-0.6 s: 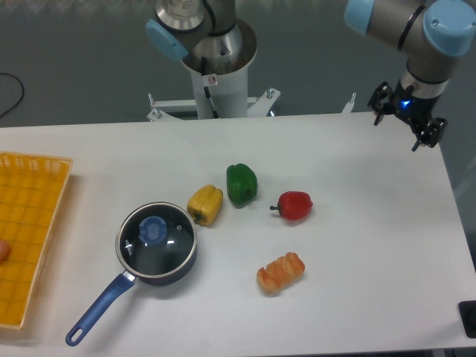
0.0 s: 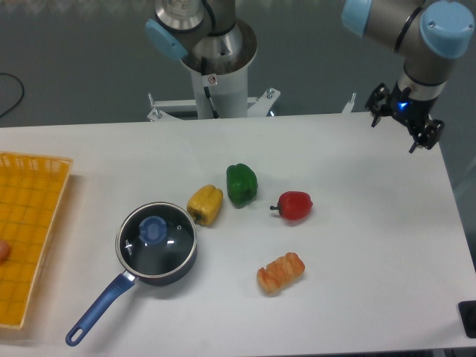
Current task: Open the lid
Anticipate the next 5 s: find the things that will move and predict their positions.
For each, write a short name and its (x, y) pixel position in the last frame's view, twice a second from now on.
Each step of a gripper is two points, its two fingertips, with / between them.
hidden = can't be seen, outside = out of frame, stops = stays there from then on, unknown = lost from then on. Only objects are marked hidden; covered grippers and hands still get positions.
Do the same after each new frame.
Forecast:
gripper: (413, 147)/(378, 124) (403, 155)/(368, 131) (392, 162)/(359, 136) (346, 177)/(314, 151) (292, 203)/(261, 176) (240, 216)/(212, 188) (211, 221)/(183, 194) (199, 230)/(171, 204) (181, 234)/(154, 208) (169, 235)/(145, 209) (167, 244)/(142, 217)

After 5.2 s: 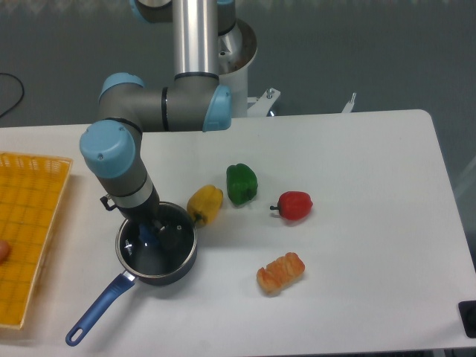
glass lid with blue knob: (156, 239) (156, 239) (157, 240) (157, 241) (156, 240) (157, 239) (158, 237) (175, 231) (216, 219) (260, 206) (298, 195)
gripper: (168, 244)/(143, 218) (168, 246)/(144, 220) (167, 245)/(146, 223) (166, 245)/(147, 225) (165, 244)/(147, 224) (165, 244)/(148, 225) (166, 242)/(150, 224) (182, 236)/(165, 219) (228, 218)/(209, 200) (276, 208)/(256, 190) (314, 197)/(293, 178)

